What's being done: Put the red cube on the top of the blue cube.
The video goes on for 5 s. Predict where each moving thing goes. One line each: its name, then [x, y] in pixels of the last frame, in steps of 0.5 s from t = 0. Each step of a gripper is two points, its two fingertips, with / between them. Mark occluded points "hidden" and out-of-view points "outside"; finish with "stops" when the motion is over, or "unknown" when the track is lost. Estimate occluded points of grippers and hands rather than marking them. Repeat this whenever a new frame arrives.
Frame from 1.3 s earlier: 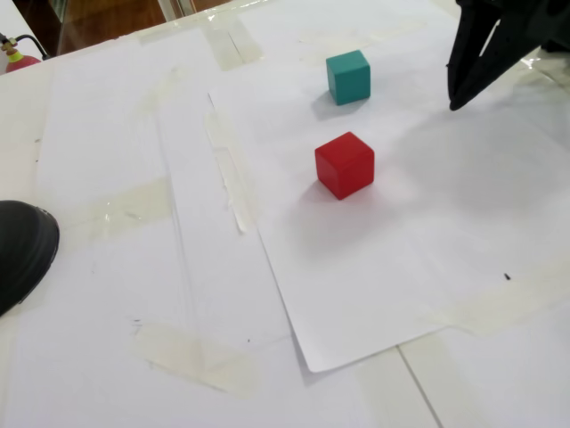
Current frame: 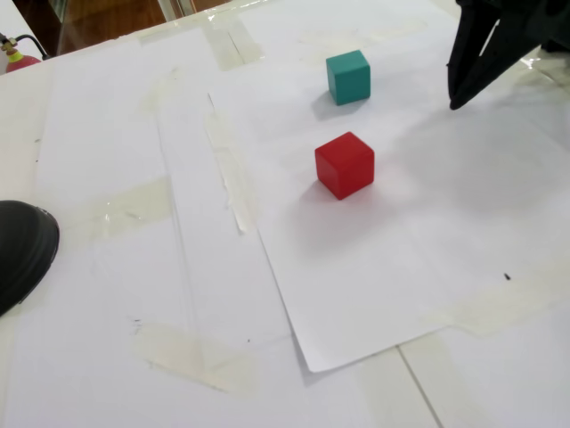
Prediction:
gripper: [450, 104]/[450, 104] [449, 103]/[449, 103] [450, 100]/[450, 100] [450, 21]/[450, 21] outside [371, 86]/[371, 86] [352, 118]/[352, 118] [351, 128]/[346, 125] [356, 145]/[320, 120] [361, 180]/[327, 155] [369, 198]/[335, 171]

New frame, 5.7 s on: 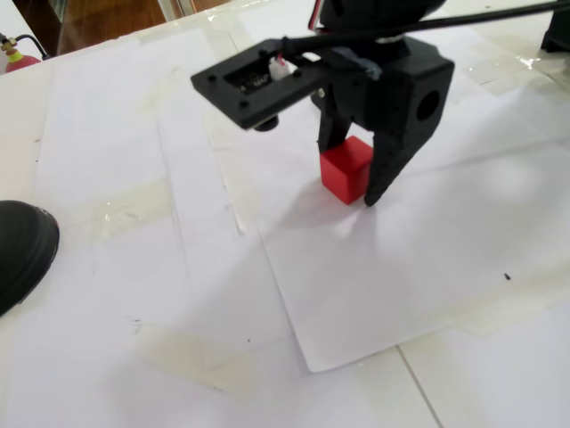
red cube: [350, 169] [350, 170] [350, 127] [351, 83] [350, 52] [348, 38] [347, 29] [349, 42] stops
gripper: [366, 208]/[340, 186] [361, 202]/[341, 186] [375, 182]/[354, 168] [372, 125]/[351, 112] [350, 73]/[336, 61] [337, 39]/[327, 28] [347, 57]/[337, 46] [350, 71]/[340, 59] [346, 74]/[336, 61] [347, 74]/[329, 54] [346, 78]/[325, 52]

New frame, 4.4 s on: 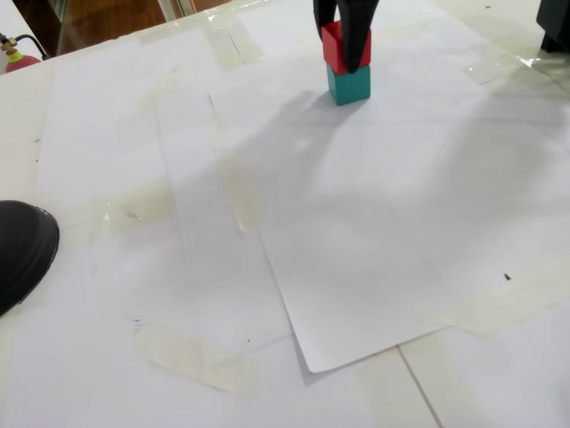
red cube: [346, 45] [346, 45] [346, 45] [346, 45] [346, 45] [346, 45] [359, 70] [380, 113] [400, 155] [411, 160] [414, 141]
teal blue cube: [348, 78] [348, 78] [348, 78] [348, 78] [348, 78] [348, 78] [341, 81] [328, 88] [315, 94] [310, 96] [310, 96]
gripper: [347, 74]/[330, 55] [347, 81]/[327, 55] [347, 78]/[325, 50] [354, 39]/[332, 11] outside outside [459, 36]/[459, 36] [478, 35]/[478, 35] [501, 18]/[501, 18] [507, 20]/[507, 20] [510, 21]/[510, 21]

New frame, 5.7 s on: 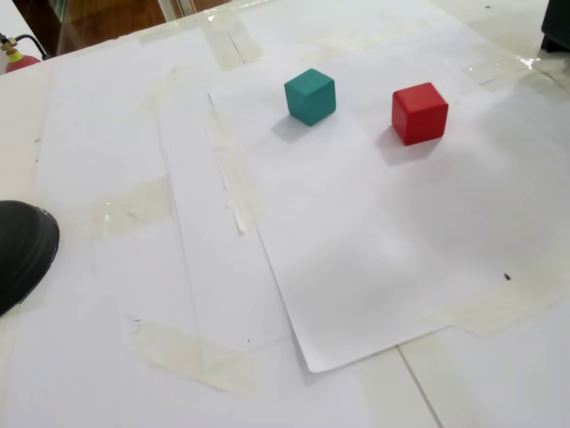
gripper: outside outside outside [439, 38]/[439, 38] [441, 55]/[438, 52] [442, 75]/[425, 61] [442, 94]/[417, 70] [432, 122]/[407, 96] [430, 136]/[407, 110] [431, 144]/[409, 120] [426, 148]/[407, 125]

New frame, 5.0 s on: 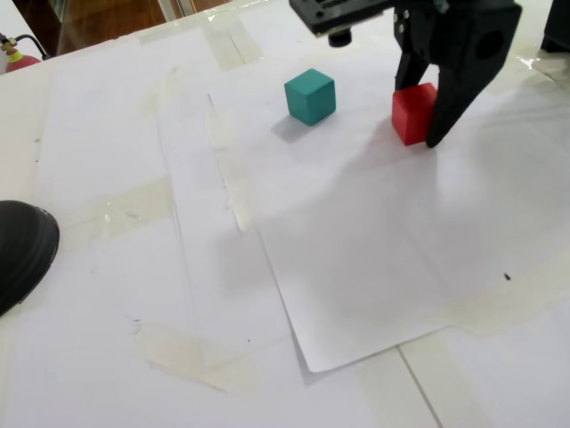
red cube: [419, 113] [415, 109] [427, 115] [391, 82] [354, 49] [324, 34] [306, 39] [296, 34] [297, 37] [305, 53] [308, 60]
gripper: [426, 148]/[407, 125] [425, 148]/[411, 132] [429, 143]/[415, 129] [402, 100]/[383, 88] [357, 59]/[339, 48] [326, 61]/[312, 50] [313, 70]/[299, 60] [304, 62]/[288, 52] [307, 67]/[292, 56] [312, 78]/[297, 68] [314, 87]/[300, 77]

